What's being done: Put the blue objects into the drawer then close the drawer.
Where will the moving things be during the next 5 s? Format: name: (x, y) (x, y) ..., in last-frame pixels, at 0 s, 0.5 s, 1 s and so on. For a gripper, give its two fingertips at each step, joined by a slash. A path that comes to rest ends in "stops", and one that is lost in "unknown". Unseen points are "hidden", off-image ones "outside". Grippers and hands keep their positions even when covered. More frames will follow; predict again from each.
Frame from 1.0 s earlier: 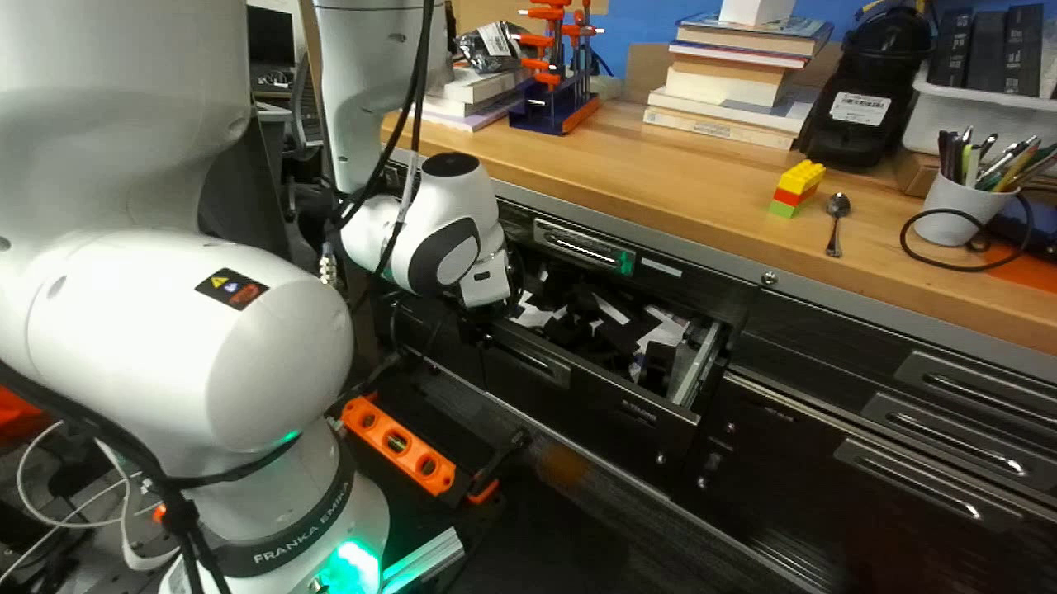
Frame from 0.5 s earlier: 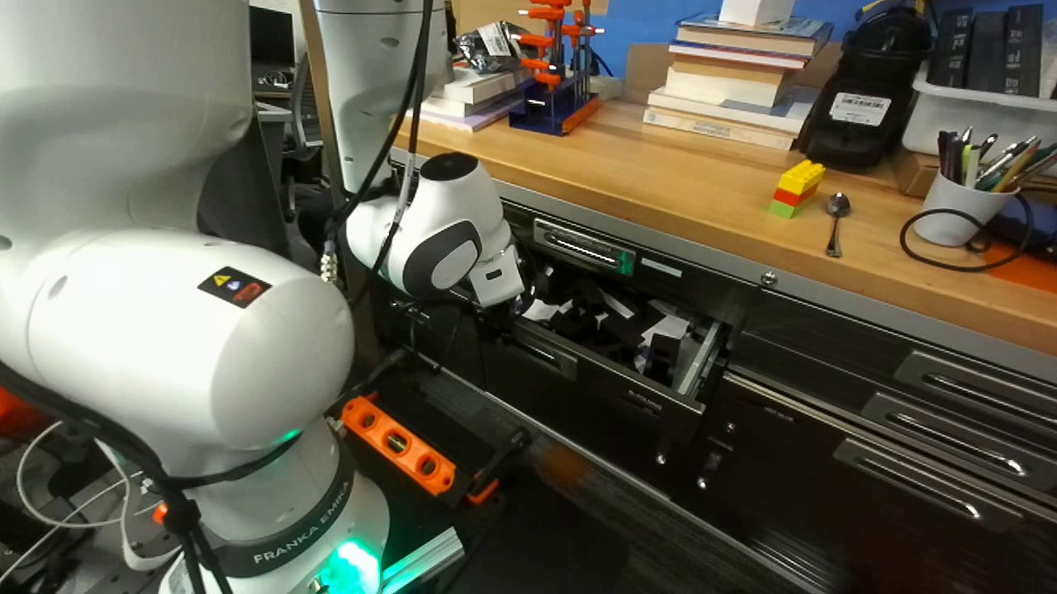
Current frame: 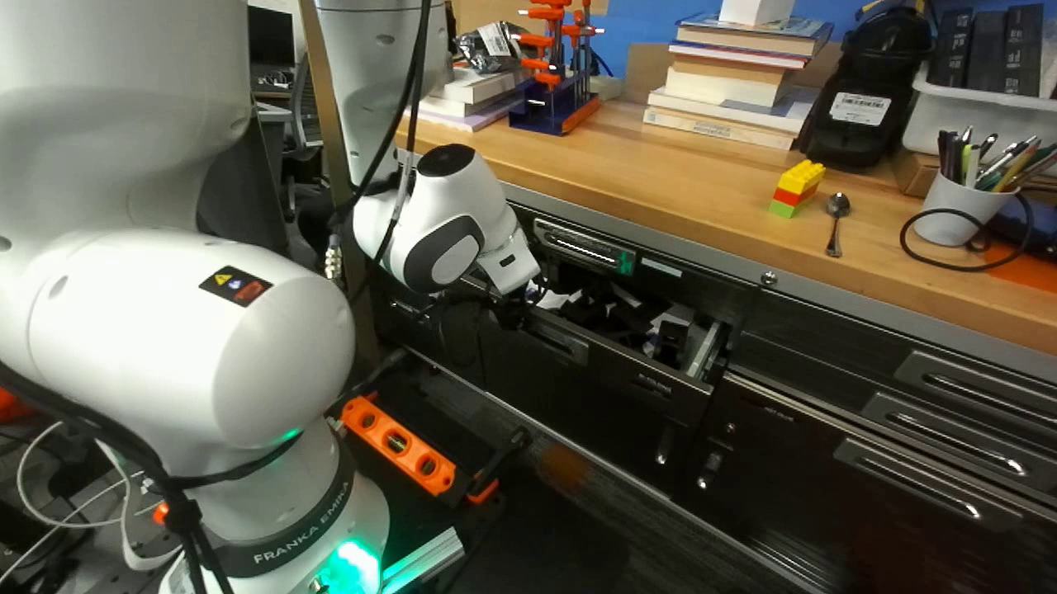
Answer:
black drawer with metal handle: (603, 327) (608, 313) (608, 310) (608, 310) (608, 310) (608, 308) (609, 302) stops
gripper: (523, 325)/(536, 284) (539, 292)/(544, 251) (503, 296)/(505, 261) (457, 313)/(455, 285) (455, 326)/(451, 298) (470, 340)/(470, 312) (494, 333)/(494, 305) (504, 320)/(503, 292) (500, 316)/(496, 290) (479, 302)/(467, 277) (482, 281)/(454, 255)

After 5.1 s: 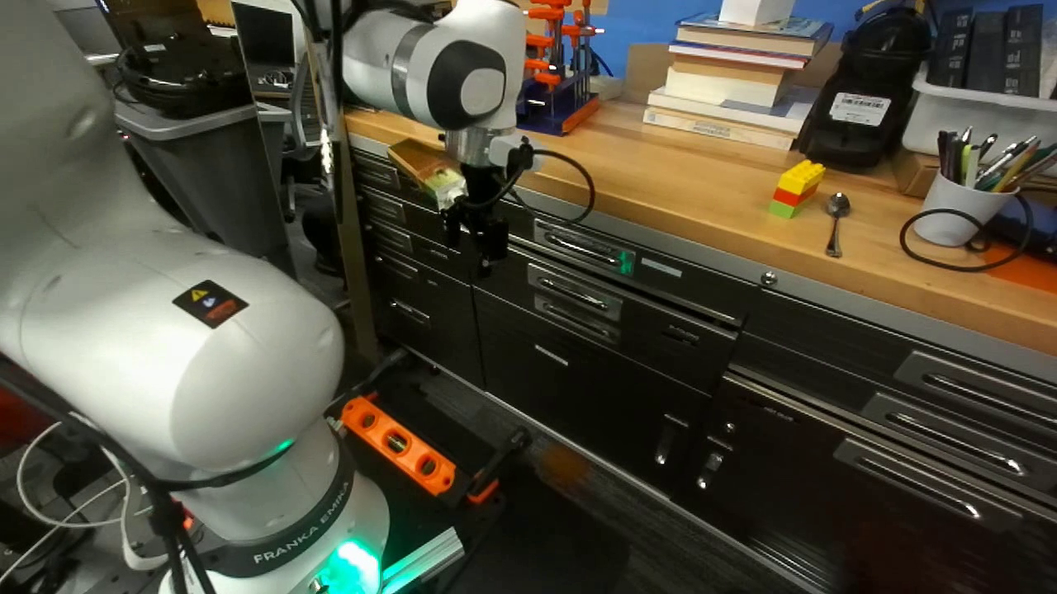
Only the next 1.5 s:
gripper: (483, 276)/(453, 249) (477, 226)/(432, 198) (455, 162)/(400, 137) (435, 129)/(373, 107)

